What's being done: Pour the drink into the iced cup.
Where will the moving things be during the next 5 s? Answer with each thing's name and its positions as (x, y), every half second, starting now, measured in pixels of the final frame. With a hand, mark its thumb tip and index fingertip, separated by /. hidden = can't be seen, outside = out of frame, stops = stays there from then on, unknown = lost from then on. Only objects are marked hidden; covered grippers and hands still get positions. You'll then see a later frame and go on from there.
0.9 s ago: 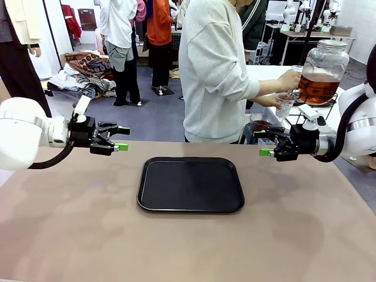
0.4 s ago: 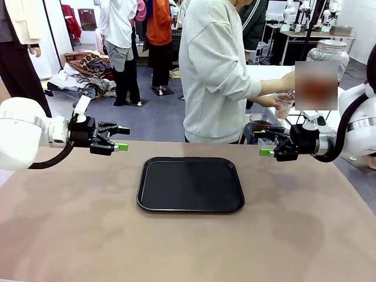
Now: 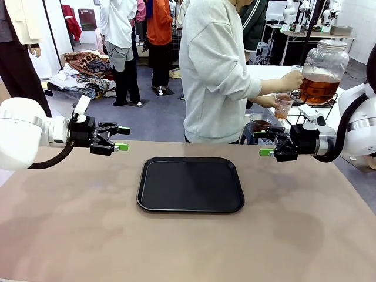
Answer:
clear plastic cup with ice: (283, 106) (283, 106) (283, 106) (282, 106) (282, 106) (282, 106) (282, 106) (280, 106) (275, 104) (275, 93) (284, 85)
hand on the left: (279, 107)/(289, 103) (278, 107)/(289, 103) (278, 107)/(289, 103) (278, 107)/(288, 103) (277, 106)/(288, 103) (277, 106)/(288, 103) (277, 106)/(288, 103) (275, 106)/(286, 103) (269, 103)/(281, 100) (272, 93)/(282, 88) (288, 84)/(296, 78)
hand on the right: (300, 73)/(303, 78) (300, 73)/(303, 78) (301, 73)/(304, 78) (301, 73)/(304, 78) (301, 73)/(304, 78) (301, 73)/(304, 78) (300, 73)/(303, 78) (297, 75)/(300, 79) (292, 77)/(296, 81) (278, 84)/(281, 90) (260, 93)/(262, 99)

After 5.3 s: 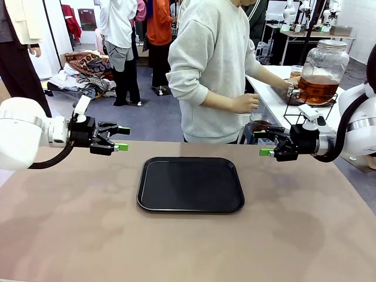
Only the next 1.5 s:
hand on the left: (296, 88)/(304, 82) (284, 93)/(290, 88) (272, 98)/(276, 94) (263, 102)/(265, 99)

